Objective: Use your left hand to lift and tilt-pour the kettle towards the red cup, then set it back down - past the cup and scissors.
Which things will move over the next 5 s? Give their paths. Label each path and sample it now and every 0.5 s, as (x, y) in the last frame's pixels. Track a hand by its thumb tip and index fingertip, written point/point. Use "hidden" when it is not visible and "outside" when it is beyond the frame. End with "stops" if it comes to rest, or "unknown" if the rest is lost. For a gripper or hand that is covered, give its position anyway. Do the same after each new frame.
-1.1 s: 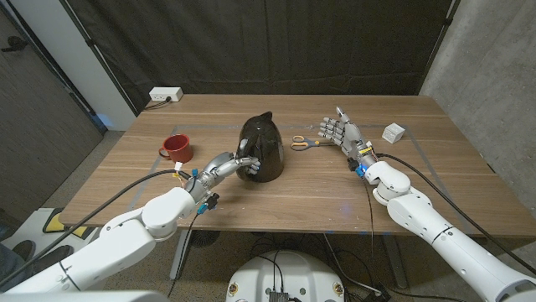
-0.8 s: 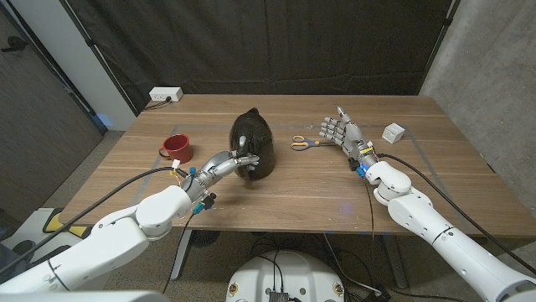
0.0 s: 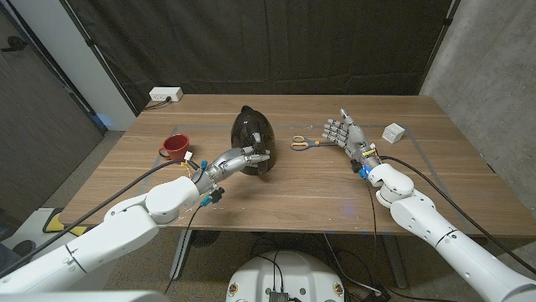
black kettle: (253, 143) (257, 142) (259, 143) (260, 145) (262, 147) (264, 148) stops
left robot hand: (256, 133)/(269, 152) (265, 132)/(276, 154) (264, 133)/(275, 154) (270, 134)/(278, 153) (273, 136)/(280, 153) (275, 139)/(280, 155) (275, 142)/(278, 156) (275, 143)/(274, 159) (262, 140)/(265, 151) (246, 138)/(255, 142) (233, 130)/(244, 131)

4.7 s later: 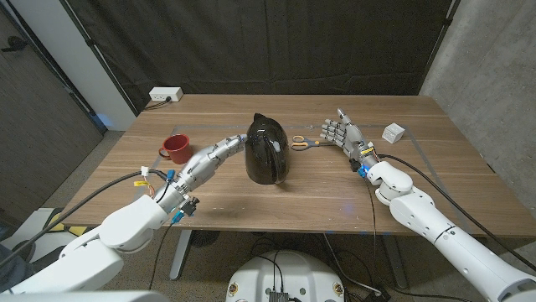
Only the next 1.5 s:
left robot hand: (240, 137)/(250, 138) (229, 125)/(240, 127) (218, 113)/(230, 117) (209, 104)/(222, 108)
right robot hand: (339, 109)/(326, 120) (343, 103)/(328, 114) (346, 98)/(331, 109) (349, 93)/(333, 104)

